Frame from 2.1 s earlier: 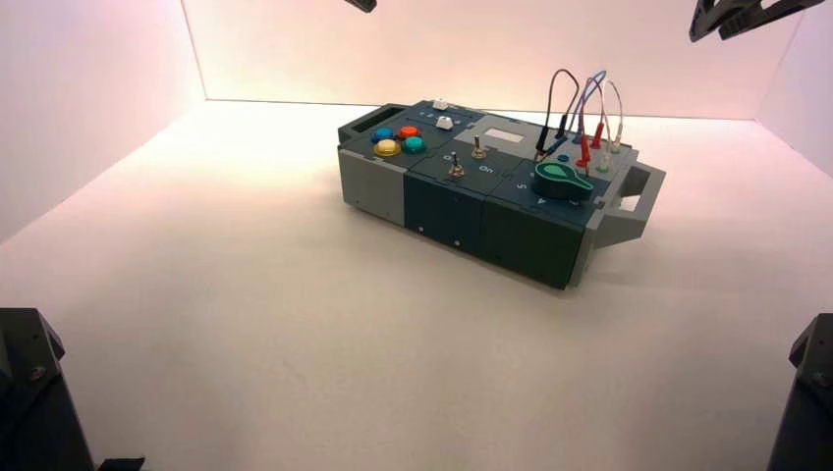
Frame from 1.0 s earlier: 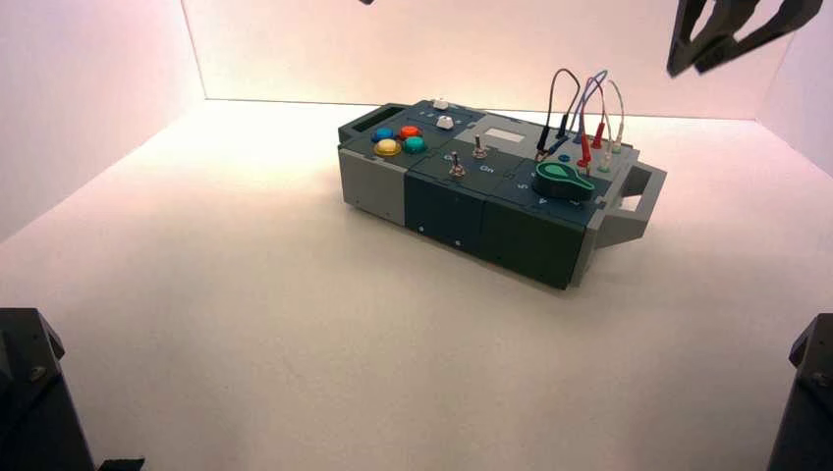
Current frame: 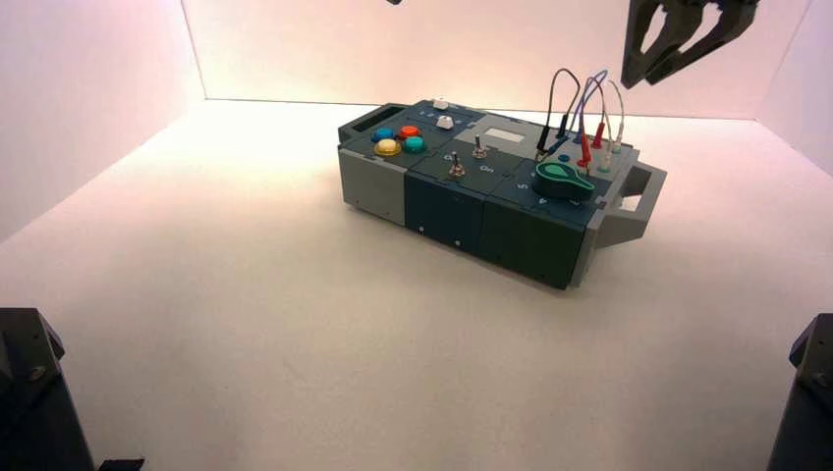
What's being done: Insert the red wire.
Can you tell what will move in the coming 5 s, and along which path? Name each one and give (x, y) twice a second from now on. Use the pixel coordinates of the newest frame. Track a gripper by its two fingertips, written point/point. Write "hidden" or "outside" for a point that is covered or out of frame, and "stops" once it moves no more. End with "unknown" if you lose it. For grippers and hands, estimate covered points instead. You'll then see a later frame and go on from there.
red wire with plugs: (590, 133) (590, 133) (590, 133) (590, 133) (590, 133) (591, 132) (592, 127) (595, 118) (592, 115) (594, 120) (594, 121)
robot's right gripper: (618, 75)/(677, 69) (590, 104)/(641, 96) (572, 121)/(620, 112) (563, 135)/(609, 123) (564, 144)/(608, 132) (579, 141)/(596, 136) (587, 131)/(587, 131) (594, 107)/(595, 107) (591, 100)/(591, 100) (594, 107)/(594, 107) (595, 113)/(595, 113)

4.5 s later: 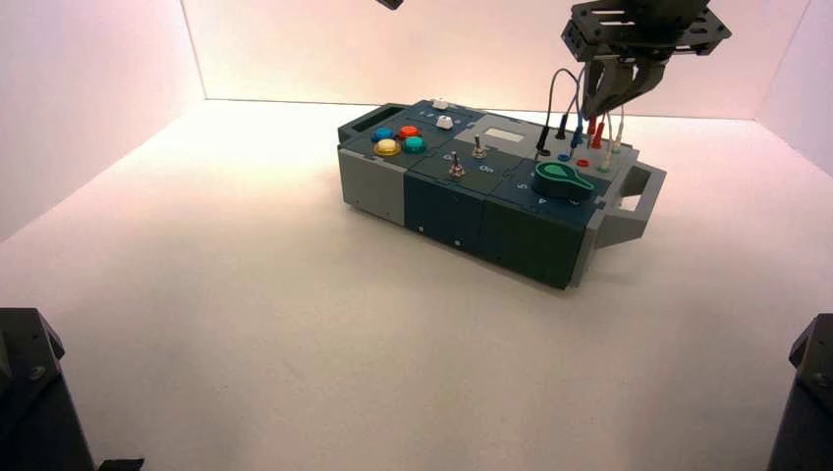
robot's left gripper: outside outside outside outside outside outside outside outside outside outside (412, 3)/(412, 3)
robot's right gripper: (594, 107)/(594, 107) (595, 113)/(595, 113) (594, 112)/(594, 112) (594, 118)/(594, 118) (594, 120)/(594, 120) (591, 123)/(591, 123) (588, 126)/(589, 126) (589, 127)/(589, 127) (592, 126)/(592, 125) (591, 123)/(592, 123) (592, 115)/(592, 115)

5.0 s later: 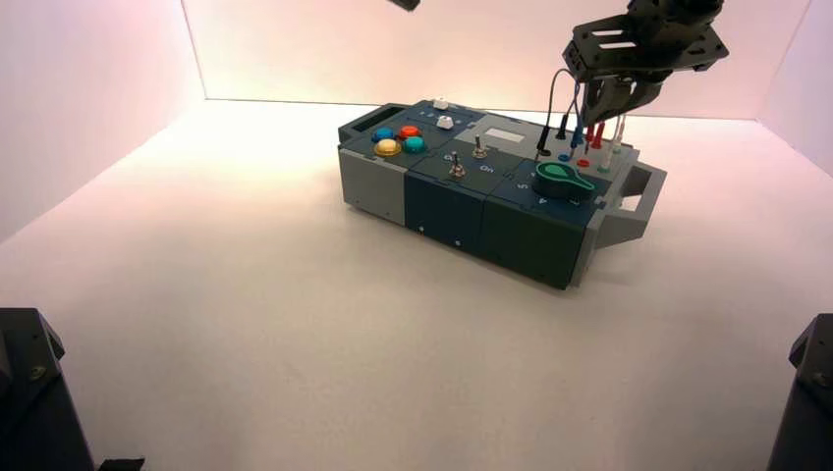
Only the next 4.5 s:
robot's left gripper: (412, 3)/(412, 3) (417, 34)/(417, 34) (421, 36)/(421, 36) (421, 36)/(421, 36) (421, 36)/(421, 36) (421, 36)/(421, 36) (421, 36)/(421, 36) (421, 36)/(421, 36) (421, 30)/(421, 30) (421, 21)/(421, 21)
robot's right gripper: (592, 115)/(592, 115) (592, 116)/(592, 116) (590, 120)/(591, 120) (589, 126)/(589, 126) (588, 130)/(588, 130) (589, 135)/(590, 135) (592, 143)/(592, 143) (592, 144)/(592, 144) (569, 142)/(632, 136) (565, 88)/(637, 83)

